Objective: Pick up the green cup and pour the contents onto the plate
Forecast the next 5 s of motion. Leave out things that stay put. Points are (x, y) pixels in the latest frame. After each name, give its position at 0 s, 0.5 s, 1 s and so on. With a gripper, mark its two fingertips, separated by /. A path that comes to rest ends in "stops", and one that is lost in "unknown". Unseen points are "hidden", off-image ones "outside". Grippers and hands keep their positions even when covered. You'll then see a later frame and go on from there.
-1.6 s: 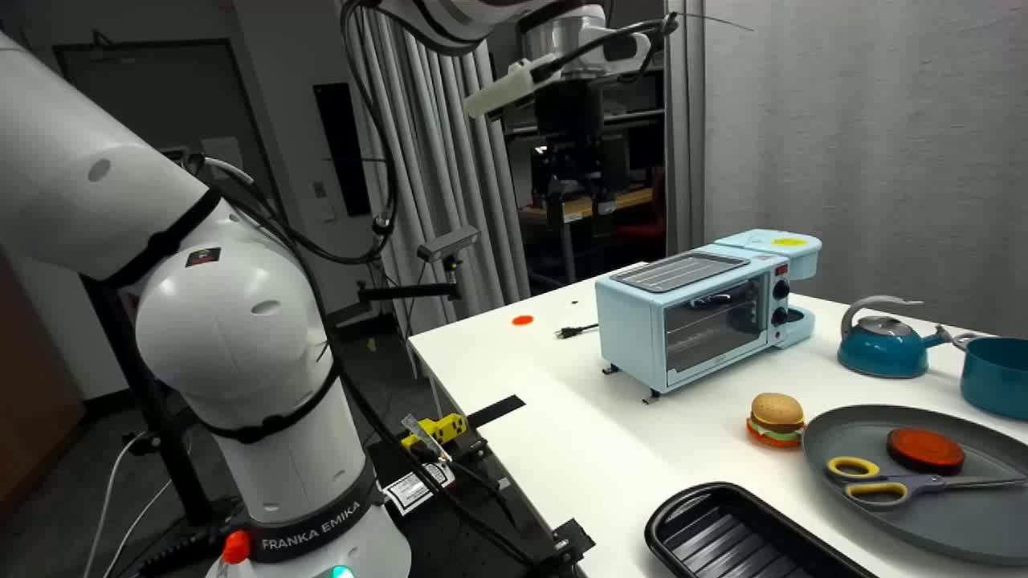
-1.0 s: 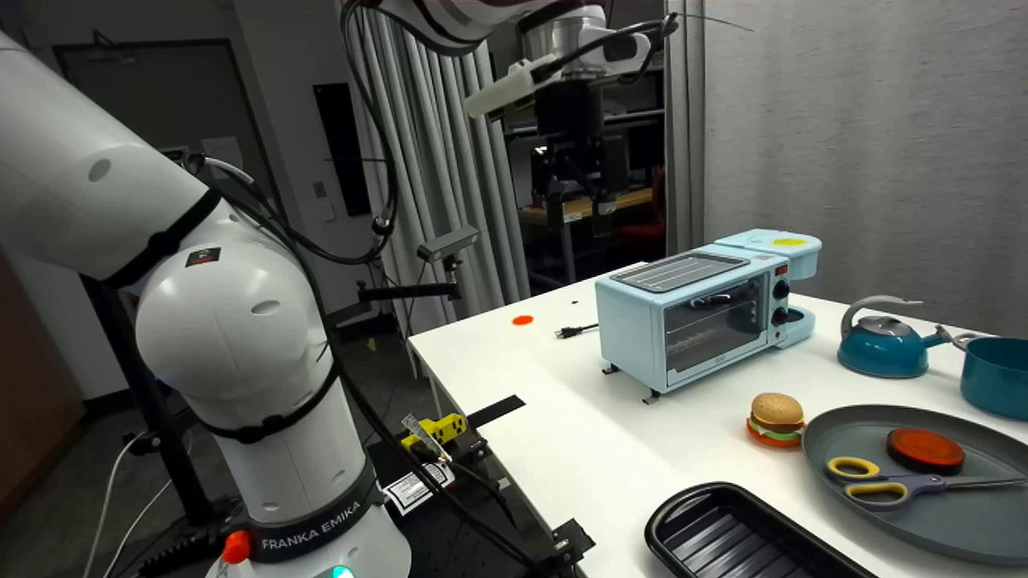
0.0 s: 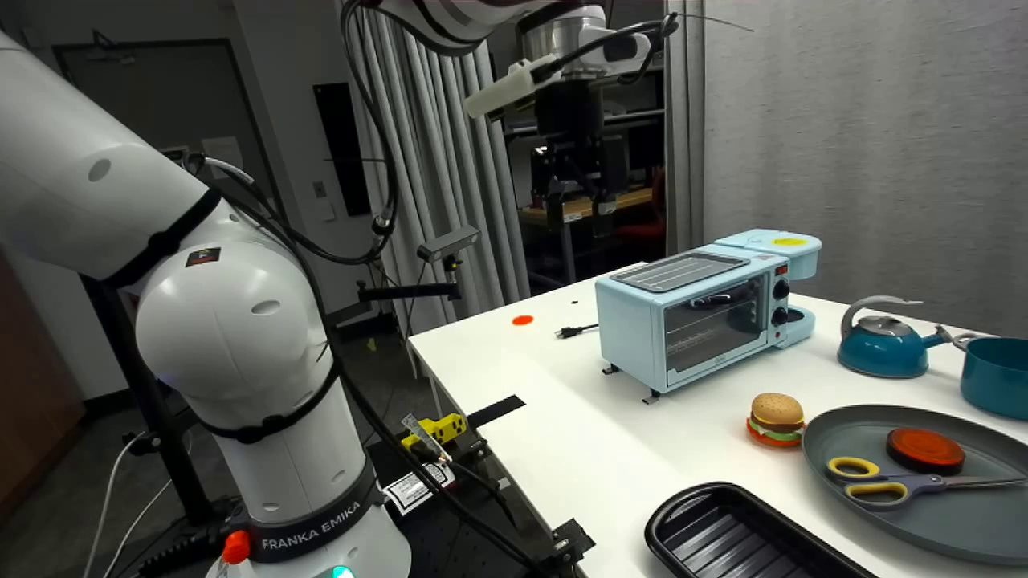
gripper: (604, 233)/(561, 229) (604, 234)/(561, 229) (604, 234)/(561, 229) (611, 242)/(569, 235) (660, 261)/(614, 248) (749, 274)/(694, 256) (804, 278)/(744, 259) (806, 277)/(746, 258) (804, 279)/(745, 259) (866, 305)/(798, 280) (1024, 351)/(922, 319)

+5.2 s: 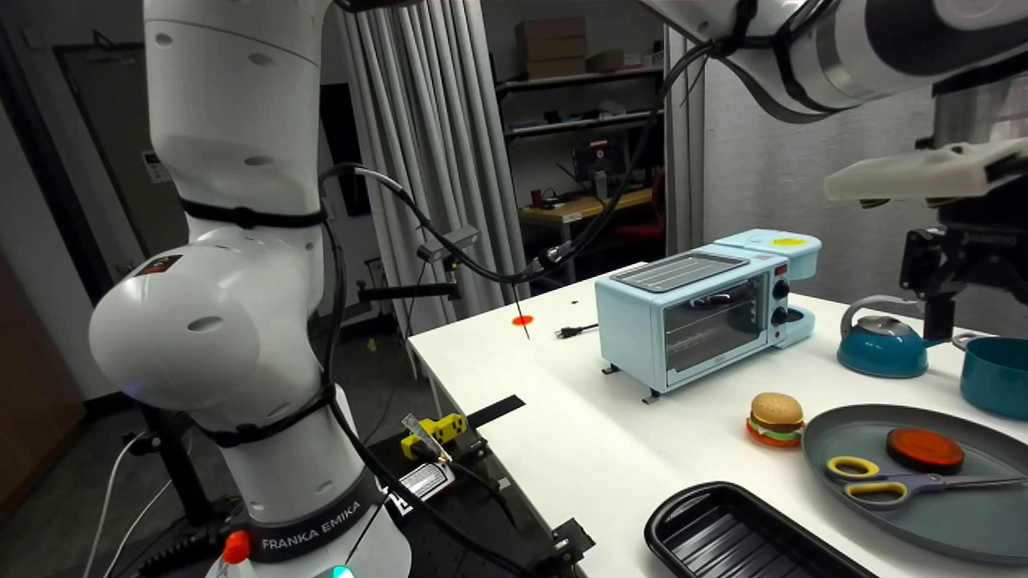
gripper: outside/(944, 342) outside/(997, 395) outside outside outside outside outside outside outside outside outside

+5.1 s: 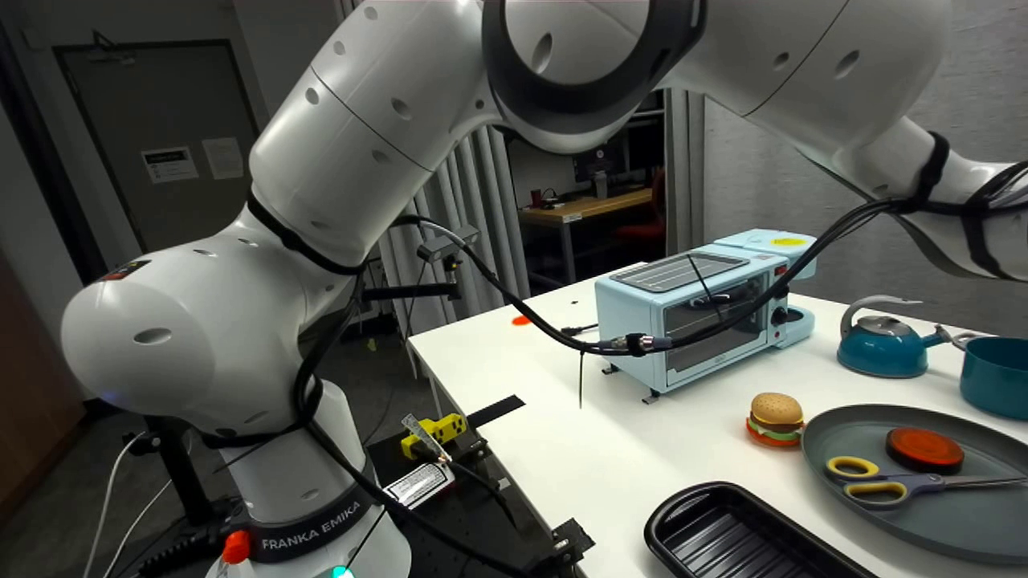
green cup: hidden hidden hidden hidden hidden hidden (1005, 395) (997, 371) (1000, 348) (1004, 340) (1002, 331)
yellow toy fry: hidden hidden hidden hidden hidden hidden (1014, 390) (1000, 372) (1001, 356) (1007, 353) (999, 342)
gripper: outside outside outside outside outside outside outside/(979, 395) outside/(957, 367) outside/(968, 340) outside/(987, 343) outside/(967, 323)

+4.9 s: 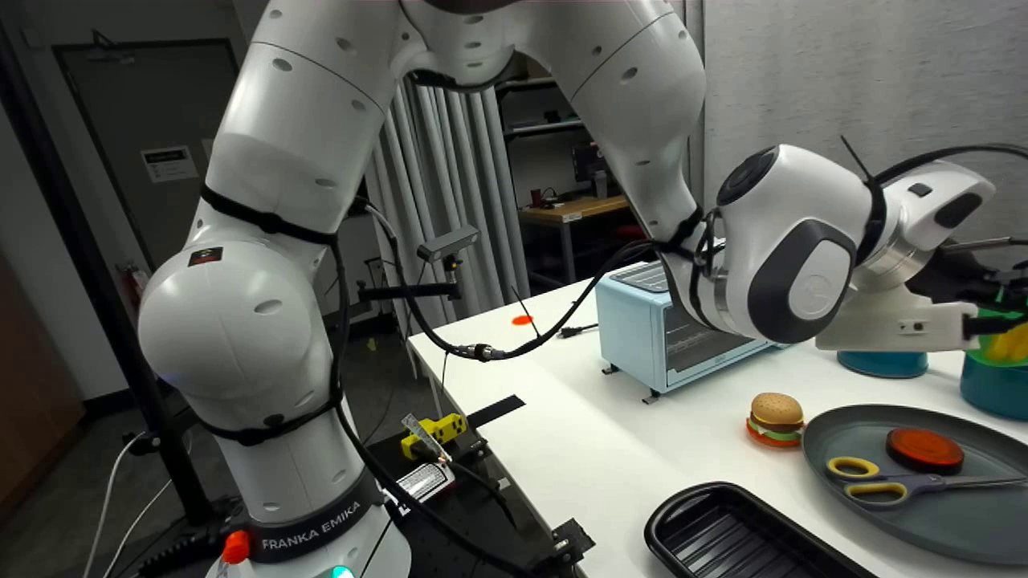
green cup: (1005, 334) (980, 312) (950, 279) (976, 252) (997, 228) (1017, 204) (1018, 232) (1018, 262) hidden hidden (1014, 462)
yellow toy fry: (1002, 345) (972, 336) (896, 471) (936, 533) stops
yellow toy fry: (1007, 348) (974, 337) (857, 444) (854, 452) (849, 448) (844, 443) (837, 448) stops
yellow toy fry: (1012, 344) (985, 321) (930, 315) (895, 432) stops
yellow toy fry: (1015, 339) (991, 316) (945, 291) (963, 288) (983, 389) (1003, 489) (981, 511) (957, 527) stops
yellow toy fry: (1017, 337) (992, 313) (947, 284) (963, 278) (905, 349) (847, 421) (850, 433) (856, 440) stops
gripper: outside/(973, 327) (1023, 293)/(947, 301) (963, 262)/(901, 275) (1005, 233)/(937, 251) outside/(981, 222) outside/(1011, 183) outside/(1012, 207) outside outside outside outside

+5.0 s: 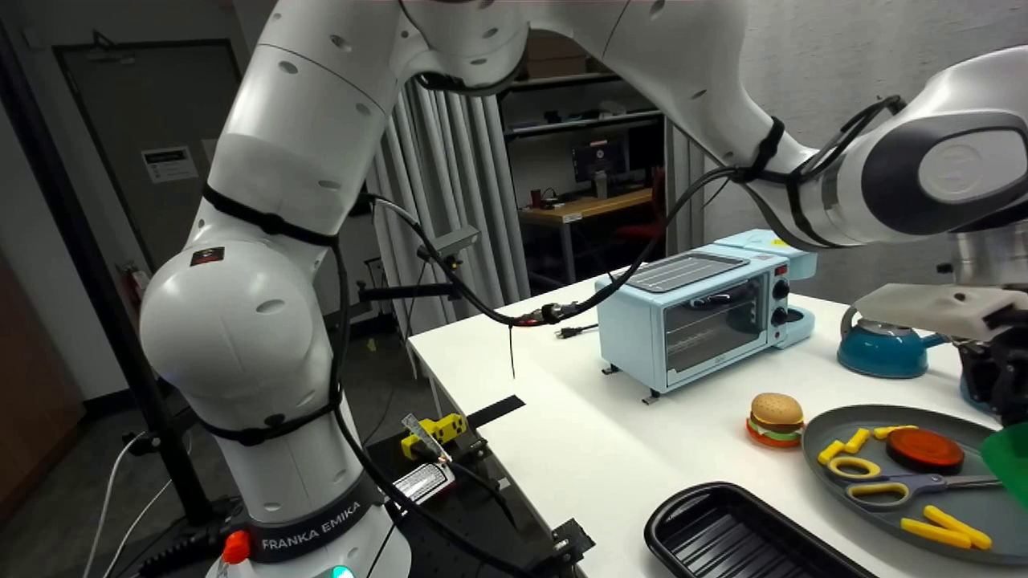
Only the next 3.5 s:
green cup: (1014, 462) hidden (1023, 541) hidden hidden hidden hidden hidden
gripper: outside outside outside outside outside outside outside outside/(966, 312)

